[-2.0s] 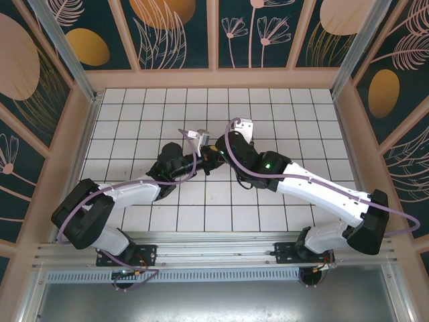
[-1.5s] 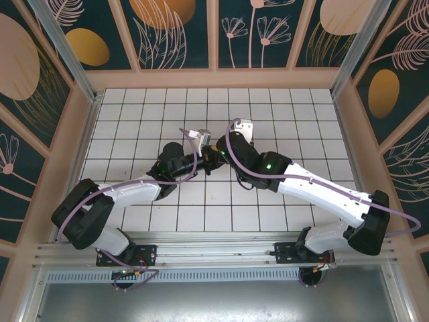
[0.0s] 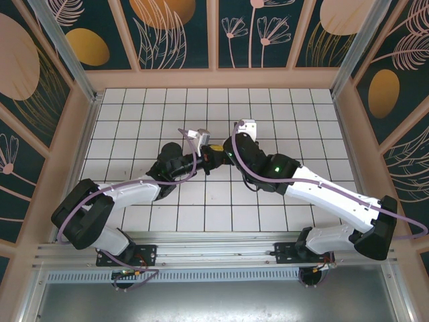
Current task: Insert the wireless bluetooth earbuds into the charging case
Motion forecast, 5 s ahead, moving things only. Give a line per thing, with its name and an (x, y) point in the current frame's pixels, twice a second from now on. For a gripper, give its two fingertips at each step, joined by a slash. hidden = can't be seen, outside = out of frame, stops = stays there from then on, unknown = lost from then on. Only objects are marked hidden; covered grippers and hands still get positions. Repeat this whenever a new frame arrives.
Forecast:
robot's right gripper: (232, 141)/(232, 141) (231, 139)/(231, 139) (229, 141)/(229, 141) (231, 142)/(231, 142) (230, 144)/(230, 144) (229, 146)/(232, 146) (223, 146)/(231, 147) (223, 144)/(233, 145) (234, 139)/(239, 139) (230, 145)/(232, 145) (242, 136)/(245, 137)

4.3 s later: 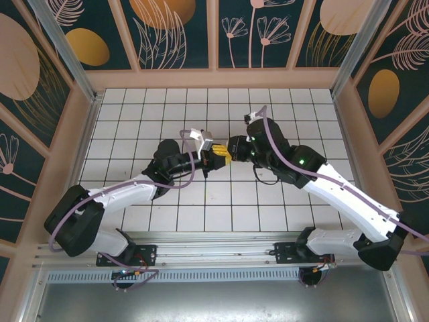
white earbud: (259, 175) (259, 175) (259, 175) (259, 175) (259, 175) (259, 175) (259, 175) (258, 174) (256, 172) (251, 160) (244, 143)
robot's left gripper: (231, 152)/(232, 154) (228, 151)/(229, 153) (215, 158)/(216, 159) (214, 162)/(215, 163) (214, 164)/(215, 166) (214, 165)/(215, 167) (214, 165)/(215, 167) (214, 165)/(215, 167) (214, 165)/(215, 167) (215, 163)/(216, 164) (220, 160)/(221, 162)
robot's right gripper: (231, 143)/(233, 143) (230, 144)/(233, 144) (261, 139)/(264, 140) (268, 169)/(271, 171) (263, 176)/(267, 179) (259, 172)/(263, 174) (258, 170)/(263, 173) (259, 173)/(262, 175) (260, 174)/(261, 174) (258, 153)/(258, 153) (252, 132)/(252, 132)

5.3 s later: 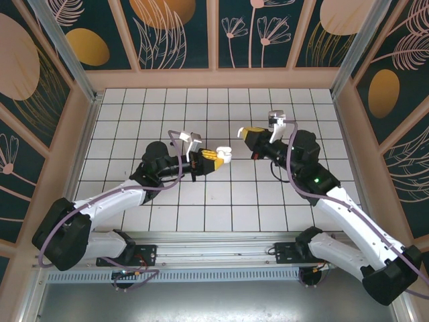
white charging case: (224, 154) (225, 149) (226, 143) (226, 142) (225, 145) (224, 150) (223, 155) (223, 156) (223, 157) (220, 154) (227, 148)
white earbud: (227, 158) (228, 152) (229, 146) (229, 145) (228, 149) (227, 154) (227, 158) hidden hidden hidden hidden
white earbud: (240, 132) (236, 135) (232, 138) (229, 138) (228, 142) (226, 147) (225, 151) hidden hidden hidden hidden
robot's left gripper: (221, 158)/(222, 159) (223, 149)/(223, 150) (224, 147)/(224, 148) (224, 146)/(224, 147) (224, 145)/(225, 147) (222, 150)/(223, 152) (220, 158)/(221, 160) (221, 160)/(221, 162) (217, 159)/(218, 160) (216, 157)/(217, 158) (222, 151)/(224, 151)
robot's right gripper: (245, 130)/(245, 130) (238, 133)/(238, 133) (236, 137)/(236, 137) (235, 139)/(235, 139) (233, 143)/(237, 140) (238, 139)/(246, 134) (232, 141)/(238, 141) (221, 144)/(226, 146) (225, 149)/(228, 149) (238, 155)/(244, 156) (254, 164)/(262, 168)

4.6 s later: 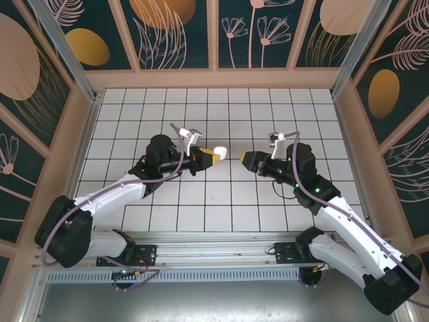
white charging case: (220, 153) (228, 144) (232, 128) hidden hidden (220, 128) hidden (220, 128) (220, 128) hidden hidden
robot's left gripper: (216, 155)/(217, 156) (225, 145)/(227, 146) (226, 130)/(228, 130) (216, 130)/(222, 130) (206, 123)/(218, 124) (166, 139)/(179, 138) (155, 158)/(169, 156) (154, 159)/(168, 156) (154, 157)/(169, 156) (176, 150)/(187, 154) (196, 145)/(204, 151)
robot's right gripper: (241, 156)/(248, 157) (258, 165)/(266, 169) (268, 164)/(276, 169) (264, 165)/(270, 169) (251, 162)/(260, 167) (206, 158)/(217, 157) (190, 161)/(202, 154) (190, 159)/(200, 153) (195, 158)/(204, 154) (200, 129)/(210, 130) (205, 132)/(215, 135)

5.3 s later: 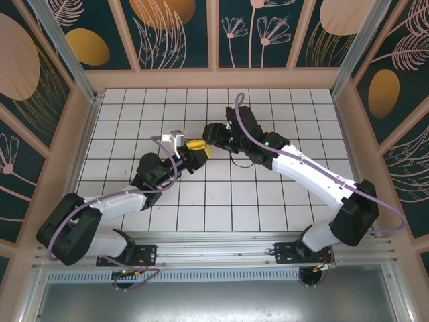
round black charging case: hidden hidden hidden hidden (209, 129) (210, 131) (210, 132) (212, 130) (215, 129) (214, 139) (211, 143)
robot's left gripper: (204, 142)/(210, 147) (210, 139)/(213, 141) (213, 138)/(213, 139) (212, 137)/(213, 138) (207, 134)/(208, 135) (209, 137)/(209, 138) (208, 138)/(208, 138) (207, 137)/(207, 138) (189, 122)/(198, 130) (200, 133)/(208, 147) (206, 141)/(209, 150)
robot's right gripper: (206, 133)/(215, 136) (207, 132)/(216, 136) (210, 130)/(219, 135) (209, 129)/(220, 135) (225, 123)/(236, 128) (225, 126)/(232, 128) (215, 128)/(221, 130) (213, 128)/(214, 129) (220, 122)/(222, 120) (216, 137)/(218, 134) (214, 140)/(215, 138)

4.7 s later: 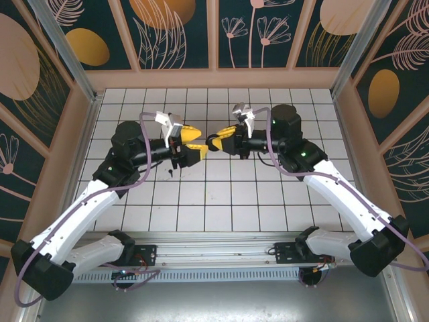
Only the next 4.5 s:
round black charging case: (214, 142) (210, 143) (207, 144) (192, 147) (174, 155) (161, 163) (156, 167) stops
robot's left gripper: (201, 134)/(207, 147) (209, 143)/(210, 149) (208, 146)/(208, 149) (196, 151)/(197, 154) (173, 159)/(175, 161) (160, 165)/(162, 167) (156, 169)/(158, 171) stops
robot's right gripper: (215, 140)/(217, 137) (212, 141)/(213, 138) (210, 142)/(213, 136) (205, 138)/(209, 133) (205, 131)/(211, 131) (173, 152)/(180, 151) (165, 163)/(173, 161) (164, 167)/(172, 166) (166, 168)/(174, 166) (167, 171)/(174, 170)

